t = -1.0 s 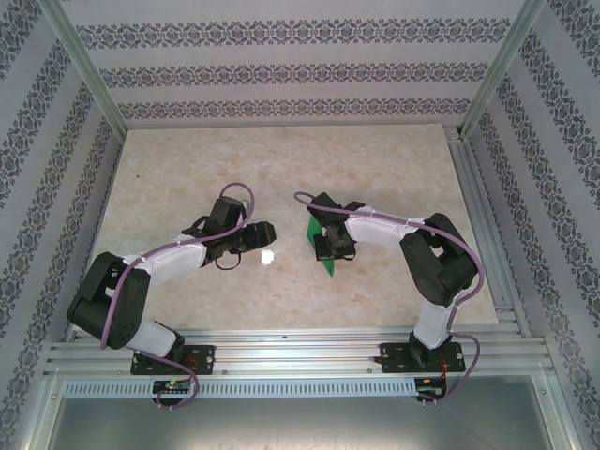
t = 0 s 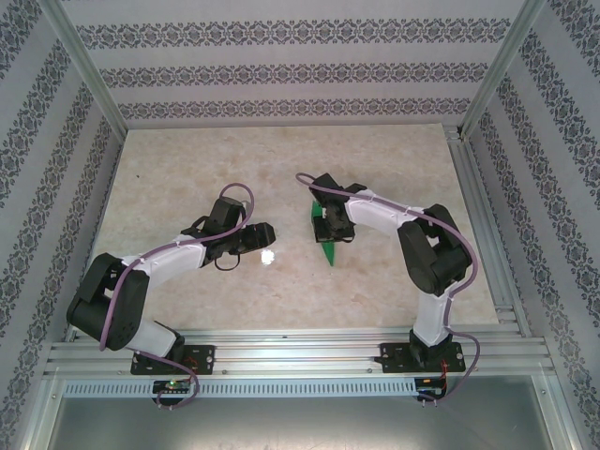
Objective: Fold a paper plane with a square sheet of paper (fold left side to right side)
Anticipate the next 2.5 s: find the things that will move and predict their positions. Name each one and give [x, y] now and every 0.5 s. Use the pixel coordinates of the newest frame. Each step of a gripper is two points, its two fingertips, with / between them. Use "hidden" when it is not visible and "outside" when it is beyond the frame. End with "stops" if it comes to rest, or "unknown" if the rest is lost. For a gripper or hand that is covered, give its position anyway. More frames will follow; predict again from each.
robot's left gripper: [254, 243]/[272, 237] [252, 235]/[271, 229] [223, 221]/[251, 214] [155, 224]/[191, 211] [152, 228]/[187, 220] [177, 216]/[210, 216]
robot's right gripper: [327, 239]/[327, 239] [327, 239]/[333, 238] [349, 204]/[365, 203] [399, 209]/[434, 215] [402, 199]/[434, 205] [400, 194]/[431, 198]

